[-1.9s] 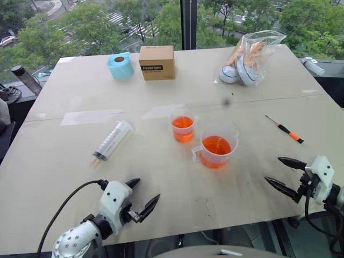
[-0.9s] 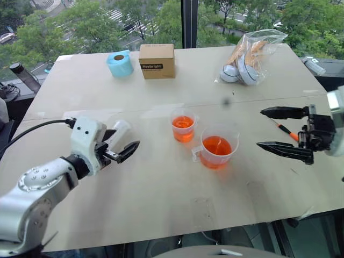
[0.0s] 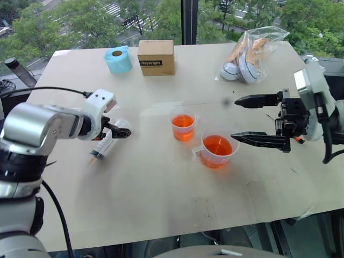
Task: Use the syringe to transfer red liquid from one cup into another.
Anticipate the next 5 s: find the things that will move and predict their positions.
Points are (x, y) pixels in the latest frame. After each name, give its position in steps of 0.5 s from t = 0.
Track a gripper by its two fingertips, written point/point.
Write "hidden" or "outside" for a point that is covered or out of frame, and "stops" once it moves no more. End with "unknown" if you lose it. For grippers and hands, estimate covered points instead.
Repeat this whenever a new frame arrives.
clear plastic syringe: (109, 141) (109, 140) (105, 138) (104, 133) (120, 99) (143, 82) (171, 83) (199, 84) (229, 97) (230, 96) (230, 106)
left gripper: (110, 119)/(131, 133) (113, 115)/(131, 132) (115, 119)/(128, 131) (115, 115)/(128, 125) (125, 75)/(136, 85) (144, 55)/(156, 66) (174, 55)/(186, 68) (204, 55)/(215, 70) (240, 70)/(250, 90) (241, 68)/(251, 88) (241, 78)/(253, 98)
right gripper: (234, 103)/(231, 135) (233, 102)/(228, 134) (234, 102)/(227, 133) (235, 100)/(228, 132) (237, 93)/(230, 125) (245, 78)/(236, 108) (258, 61)/(247, 88) (271, 44)/(257, 69) (266, 50)/(254, 77) (270, 48)/(257, 73) (270, 52)/(260, 76)

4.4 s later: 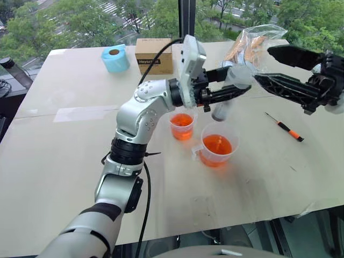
clear plastic syringe: (231, 94) (228, 101) (234, 121) (232, 123) (230, 124) (230, 124) (230, 124) (231, 123) (235, 121) (226, 104) (209, 78)
left gripper: (241, 66)/(252, 86) (239, 71)/(251, 92) (246, 96)/(257, 114) (242, 100)/(254, 117) (239, 103)/(250, 120) (239, 104)/(250, 121) (239, 104)/(249, 122) (239, 105)/(250, 122) (239, 106)/(251, 123) (228, 89)/(241, 105) (209, 60)/(224, 73)
right gripper: (267, 50)/(253, 76) (276, 42)/(266, 66) (252, 77)/(242, 104) (246, 89)/(239, 107) (244, 95)/(236, 110) (242, 100)/(236, 113) (241, 102)/(235, 114) (243, 100)/(238, 112) (248, 94)/(243, 105) (248, 78)/(240, 90) (243, 56)/(232, 70)

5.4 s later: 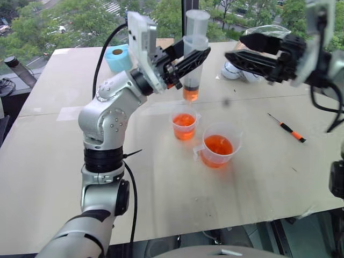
clear plastic syringe: (195, 58) (193, 77) (190, 84) (188, 90) (188, 86) (188, 82) (187, 83) (185, 84) (180, 80) (147, 90) (118, 137)
left gripper: (193, 37)/(211, 48) (192, 59)/(207, 69) (189, 67)/(205, 77) (188, 72)/(202, 82) (187, 67)/(202, 78) (187, 63)/(203, 73) (186, 61)/(202, 72) (184, 60)/(200, 72) (178, 54)/(194, 65) (147, 64)/(163, 74) (118, 112)/(135, 121)
right gripper: (240, 38)/(225, 55) (218, 32)/(206, 44) (202, 49)/(196, 56) (189, 64)/(186, 69) (188, 51)/(185, 55) (187, 38)/(184, 41) (186, 47)/(183, 51) (185, 53)/(182, 57) (197, 47)/(193, 51) (247, 62)/(244, 66) (267, 137)/(265, 140)

